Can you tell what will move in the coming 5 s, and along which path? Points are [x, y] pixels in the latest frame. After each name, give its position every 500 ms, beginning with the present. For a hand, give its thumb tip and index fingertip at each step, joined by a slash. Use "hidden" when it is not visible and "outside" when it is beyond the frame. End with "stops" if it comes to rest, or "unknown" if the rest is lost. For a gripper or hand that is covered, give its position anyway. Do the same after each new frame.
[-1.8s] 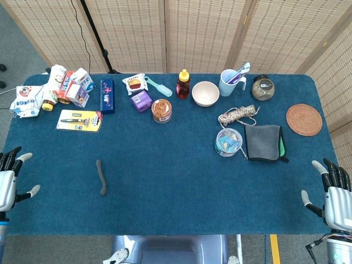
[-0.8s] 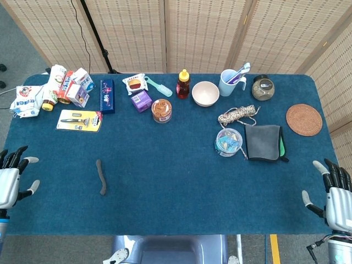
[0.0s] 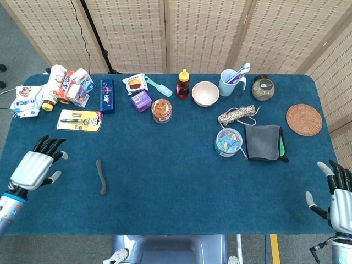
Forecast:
gray modeling clay strip: [102, 177] [102, 177] [102, 177] [102, 177] [102, 177] [100, 178] [100, 179] [101, 178] [103, 176] [104, 175] [106, 169]
left robot hand: [60, 172]/[67, 158] [73, 172]/[82, 159] [85, 171]/[94, 159] [94, 169]/[102, 159] [98, 168]/[105, 160] [96, 170]/[103, 162] [94, 172]/[100, 164] [96, 170]/[102, 163] [98, 167]/[102, 162] [100, 166]/[103, 161] [100, 160]/[103, 155]
right robot hand: [307, 193]/[318, 163] [307, 193]/[318, 163] [309, 194]/[320, 164] [311, 195]/[323, 166] [313, 196]/[325, 167] [313, 196]/[326, 168] [313, 197]/[325, 168] [315, 197]/[326, 169] [315, 197]/[326, 169] [315, 197]/[326, 169] [310, 193]/[319, 166]

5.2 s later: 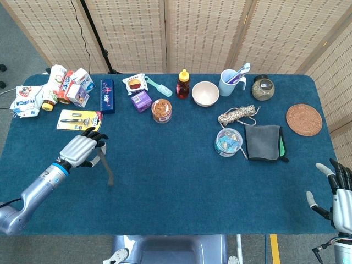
gray modeling clay strip: [107, 167] [114, 155] [124, 143] [138, 135] [157, 133] [169, 131] [182, 130] [190, 133] [197, 136] [202, 137] [202, 137]
left robot hand: [100, 157]/[103, 153] [106, 145]/[109, 141] [114, 134]/[117, 129] [128, 126]/[131, 122] [149, 124]/[152, 119] [161, 123]/[164, 118] [173, 122]/[176, 117] [182, 124]/[186, 119] [190, 128]/[194, 122] [195, 129]/[199, 124] [195, 130]/[200, 124]
right robot hand: [309, 192]/[317, 164] [295, 182]/[298, 157] [278, 175]/[278, 151] [250, 171]/[247, 150] [228, 167]/[224, 151] [219, 163]/[217, 150] [212, 158]/[210, 145] [207, 156]/[206, 143] [203, 156]/[202, 142] [201, 157]/[201, 144] [201, 157]/[200, 146]

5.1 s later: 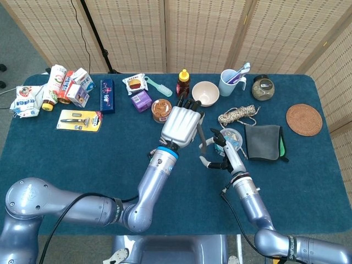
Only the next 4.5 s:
gray modeling clay strip: [202, 137] [200, 139] [200, 139] [201, 141] [200, 141] [198, 139] [192, 136] [184, 135] [158, 129] [128, 120]
left robot hand: [195, 130]/[200, 124] [194, 131]/[197, 125] [194, 131]/[197, 126] [194, 133]/[198, 127] [193, 132]/[197, 127] [189, 130]/[193, 124] [174, 123]/[177, 118] [149, 119]/[152, 114] [128, 118]/[130, 113] [116, 117]/[119, 112]
right robot hand: [201, 157]/[200, 146] [201, 157]/[201, 148] [200, 157]/[200, 150] [201, 157]/[202, 151] [202, 157]/[203, 152] [204, 157]/[205, 153] [210, 158]/[212, 153] [220, 158]/[221, 153] [225, 157]/[227, 152] [228, 157]/[230, 152]

